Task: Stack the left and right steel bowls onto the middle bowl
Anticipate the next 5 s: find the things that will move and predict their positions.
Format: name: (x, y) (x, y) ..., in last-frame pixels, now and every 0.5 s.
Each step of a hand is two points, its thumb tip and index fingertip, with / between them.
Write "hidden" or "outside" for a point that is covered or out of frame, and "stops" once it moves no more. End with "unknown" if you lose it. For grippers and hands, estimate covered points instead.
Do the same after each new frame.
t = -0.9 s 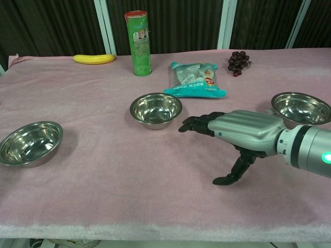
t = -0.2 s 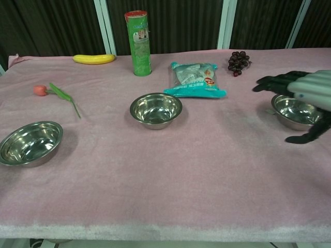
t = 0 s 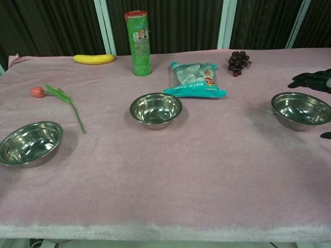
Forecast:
steel bowl: (302, 111) (302, 111) (329, 119) (289, 104) (202, 78) (157, 89) (156, 103) (156, 111) stops
steel bowl: (31, 144) (31, 144) (31, 144) (31, 144) (31, 144) (31, 144) (31, 144) (31, 144) (31, 144) (37, 135) (54, 114)
left robot hand: outside outside outside outside outside outside outside outside (16, 172)/(38, 137) (25, 157)/(35, 143) (40, 127)/(43, 120)
right robot hand: (321, 135)/(289, 86) (322, 141)/(309, 122) (313, 130)/(309, 113) (275, 103)/(282, 97) (184, 81)/(191, 74) (139, 96)/(144, 87) (157, 112)/(142, 77) (167, 120)/(141, 71) outside outside outside

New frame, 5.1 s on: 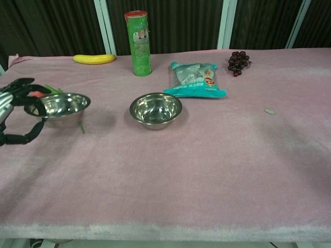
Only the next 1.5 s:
steel bowl: (58, 110) (118, 77) (155, 103) (155, 109)
left robot hand: (43, 121)/(44, 116) (107, 82)/(105, 77) (146, 107)/(146, 103) (130, 119)/(139, 82)

